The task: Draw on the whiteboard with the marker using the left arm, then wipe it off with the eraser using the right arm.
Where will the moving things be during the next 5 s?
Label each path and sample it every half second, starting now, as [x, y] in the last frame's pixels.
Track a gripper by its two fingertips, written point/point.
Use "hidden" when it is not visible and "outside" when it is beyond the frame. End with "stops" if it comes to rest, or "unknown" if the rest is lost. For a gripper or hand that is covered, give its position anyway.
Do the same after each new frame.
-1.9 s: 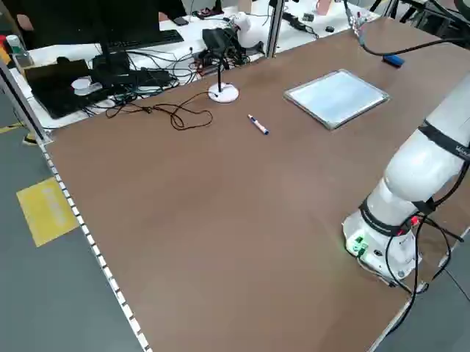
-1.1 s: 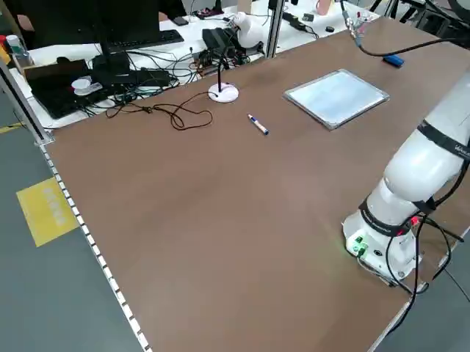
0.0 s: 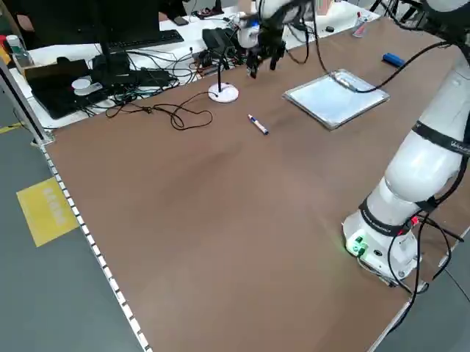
white marker with blue ends: [258, 125] [258, 125] [258, 125] [258, 125] [257, 125] [262, 119] [275, 104] [288, 88] [311, 76] [336, 64] hidden
left gripper: [253, 78]/[272, 70] [250, 102]/[267, 95] [251, 115]/[266, 108] [252, 128]/[265, 122] [255, 128]/[263, 124] [262, 122]/[266, 119] [275, 107]/[278, 103] [289, 91]/[291, 87] [311, 79]/[313, 75] [335, 67]/[338, 63] [342, 70]/[345, 66]

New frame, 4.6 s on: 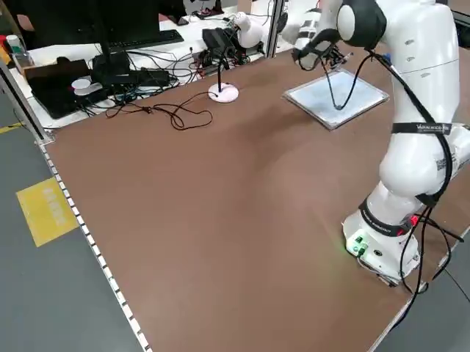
left gripper: [339, 65]/[343, 61] [342, 71]/[346, 68] [346, 78]/[349, 74] [348, 84]/[351, 80] [349, 85]/[352, 81] [351, 86]/[354, 82] [350, 86]/[353, 83] [348, 86]/[351, 82] [347, 85]/[350, 81] stops

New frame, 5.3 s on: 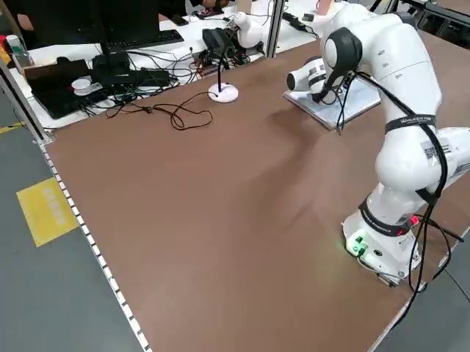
white marker with blue ends: hidden hidden hidden hidden hidden [326, 62] [306, 68] [288, 76] [278, 93] [269, 111] [263, 122]
left gripper: [344, 84]/[347, 80] [342, 82]/[345, 78] [341, 79]/[344, 76] [337, 73]/[340, 69] [334, 67]/[337, 63] [327, 63]/[330, 59] [307, 70]/[310, 66] [289, 79]/[292, 75] [279, 97]/[282, 93] [269, 114]/[273, 110] [263, 126]/[269, 123]

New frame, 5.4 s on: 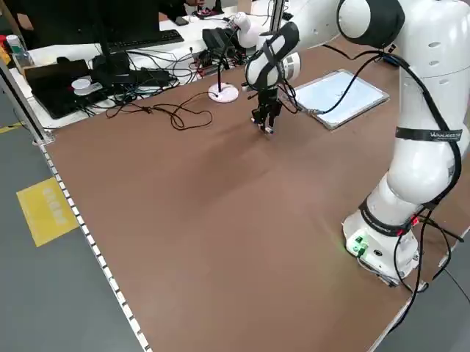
left gripper: [262, 130]/[271, 126] [260, 129]/[273, 123] [258, 127]/[274, 120] [257, 126]/[274, 118] [256, 126]/[274, 118] [252, 106]/[271, 99] [246, 75]/[266, 68] [239, 43]/[261, 37] [253, 12]/[275, 7] [269, 11]/[291, 3] [276, 11]/[298, 4]
right gripper: [388, 54]/[400, 49] [388, 56]/[399, 51] [388, 57]/[398, 53] [389, 58]/[397, 54] [390, 57]/[396, 55] [391, 57]/[395, 55] [391, 57]/[395, 55] [391, 57]/[395, 55] [391, 57]/[395, 55] [389, 56]/[394, 54] [383, 55]/[387, 53]

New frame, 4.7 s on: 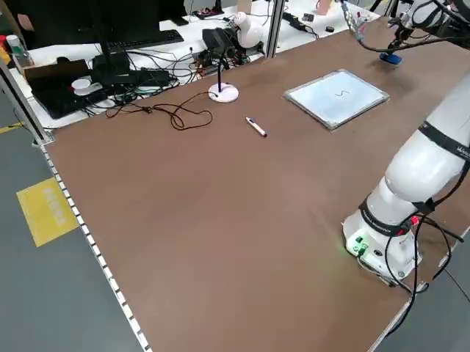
blue eraser: [391, 59] [381, 58] [371, 57] [365, 61] [360, 67] [355, 73] [352, 80] [349, 87] [346, 92] [342, 98] [344, 92]
right gripper: [389, 56]/[393, 54] [379, 55]/[383, 53] [369, 54]/[374, 52] [363, 58]/[367, 56] [357, 64]/[362, 62] [352, 70]/[356, 67] [349, 77]/[353, 74] [346, 84]/[350, 81] [343, 89]/[347, 87] [339, 94]/[344, 92] [341, 89]/[345, 87]

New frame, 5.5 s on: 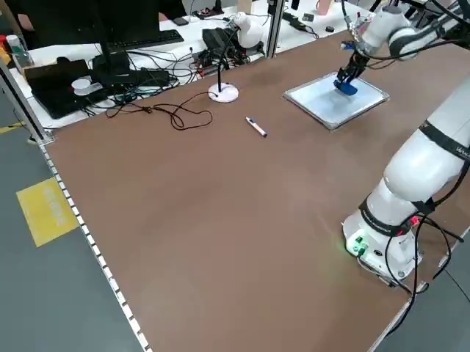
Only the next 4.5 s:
blue eraser: [345, 87] [348, 78] [352, 68] [351, 76] [350, 84] [347, 89] [344, 93] [342, 93] [342, 89] [342, 87]
right gripper: [342, 84]/[347, 82] [346, 75]/[350, 73] [349, 65]/[353, 63] [348, 73]/[353, 71] [348, 81]/[352, 78] [344, 86]/[349, 84] [341, 90]/[345, 88] [339, 90]/[344, 88] [339, 87]/[343, 84] [339, 84]/[343, 81]

